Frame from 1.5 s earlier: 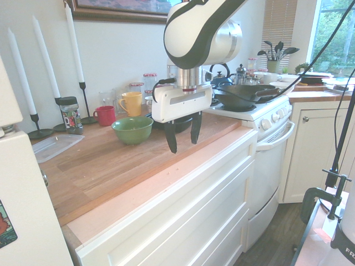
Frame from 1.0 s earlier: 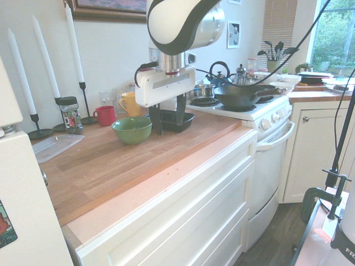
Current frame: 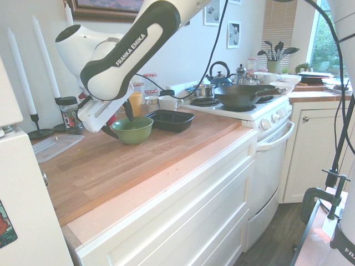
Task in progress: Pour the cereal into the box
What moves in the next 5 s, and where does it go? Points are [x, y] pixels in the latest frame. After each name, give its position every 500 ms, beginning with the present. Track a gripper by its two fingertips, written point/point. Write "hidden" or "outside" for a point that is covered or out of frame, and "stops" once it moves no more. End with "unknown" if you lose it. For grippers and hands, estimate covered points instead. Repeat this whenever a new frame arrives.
green bowl: [133, 130] [133, 130] [133, 130] [134, 129] [134, 121] [134, 113] [146, 104] [161, 96] [166, 92] [158, 97] [155, 96]
gripper: [131, 118]/[117, 135] [129, 124]/[116, 140] [129, 125]/[117, 140] [127, 129]/[121, 137] [128, 134]/[127, 135] [121, 123]/[120, 124] [133, 98]/[132, 99] [157, 92]/[156, 92] [151, 89]/[151, 88] [143, 94]/[142, 94] [143, 90]/[142, 89]

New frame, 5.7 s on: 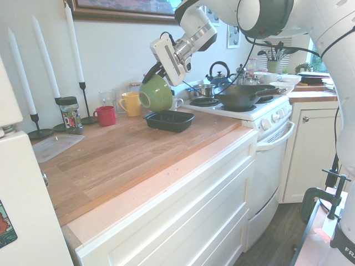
green bowl: [156, 93] [161, 90] [163, 92] [163, 92] [156, 92] [140, 89] [129, 105] [122, 116] [115, 129] [116, 132] [116, 135]
gripper: [146, 84]/[145, 84] [151, 79]/[151, 78] [155, 80]/[155, 79] [156, 79]/[156, 78] [152, 83]/[152, 82] [123, 81]/[122, 81] [117, 106]/[116, 106] [105, 123]/[105, 123] [104, 138]/[103, 139] [104, 144]/[104, 145] [105, 142]/[104, 143]

